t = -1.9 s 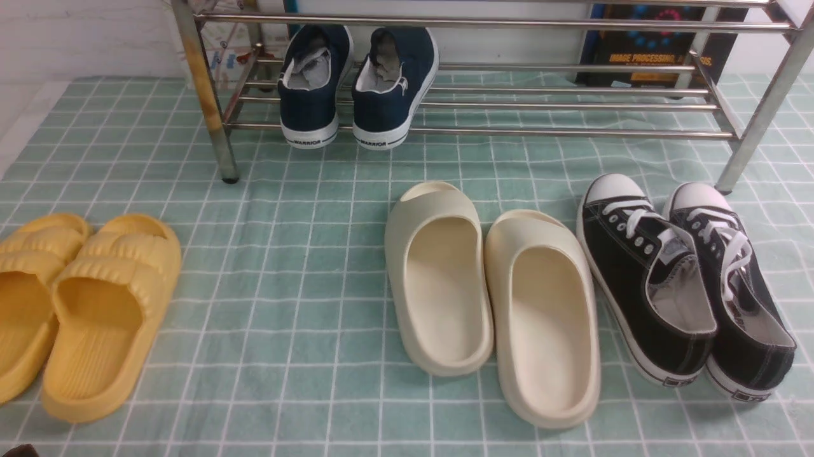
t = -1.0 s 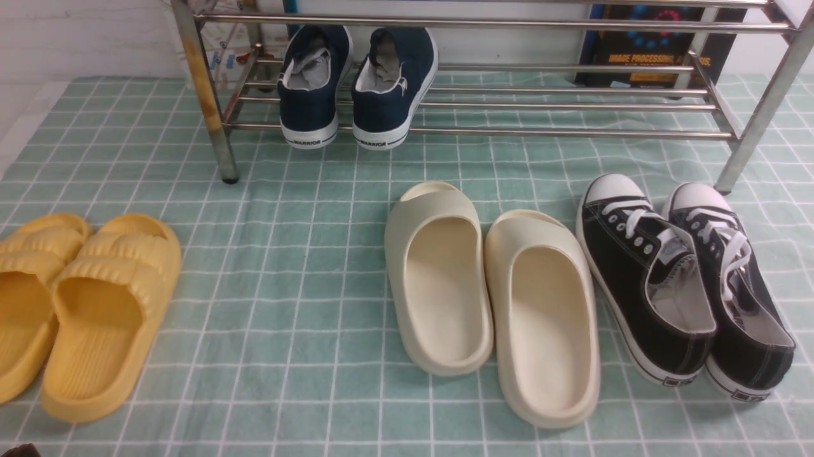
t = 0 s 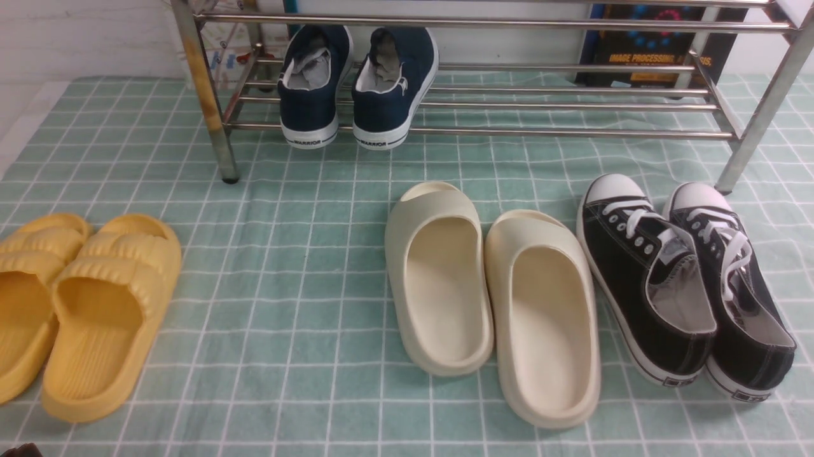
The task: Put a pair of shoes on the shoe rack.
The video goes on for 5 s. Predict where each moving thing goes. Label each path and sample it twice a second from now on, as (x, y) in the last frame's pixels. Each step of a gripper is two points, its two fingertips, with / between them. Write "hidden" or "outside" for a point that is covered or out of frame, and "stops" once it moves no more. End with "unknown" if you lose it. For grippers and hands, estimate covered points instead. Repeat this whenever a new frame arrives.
black canvas sneaker: (645, 279) (645, 279) (645, 279) (649, 265) (644, 192) (598, 131) (582, 98) (574, 96) stops
robot's right gripper: outside (761, 313)/(762, 312) (666, 337)/(695, 321) (634, 346)/(655, 335) (638, 231)/(641, 230) (586, 169)/(588, 168) (573, 141)/(575, 140) (566, 140)/(572, 138) (573, 122)/(606, 107) (633, 126)/(677, 111) (717, 332)/(763, 315)

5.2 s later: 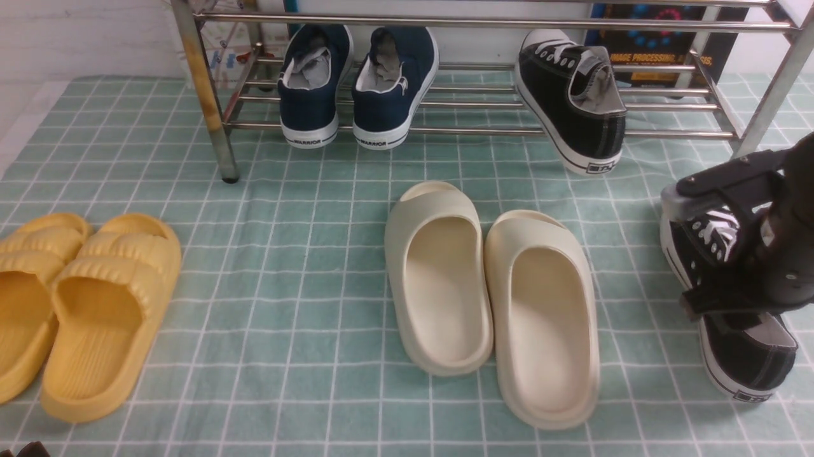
black canvas sneaker: (729, 291) (732, 235) (735, 179) (720, 135) (680, 108) (647, 86) stops
robot's right gripper: (715, 327)/(762, 310) (713, 335)/(715, 335) (735, 243)/(737, 242) (727, 172)/(729, 171) (665, 130)/(667, 129) (640, 113)/(642, 112) (634, 115)/(661, 102) (694, 87)/(730, 74) outside outside outside

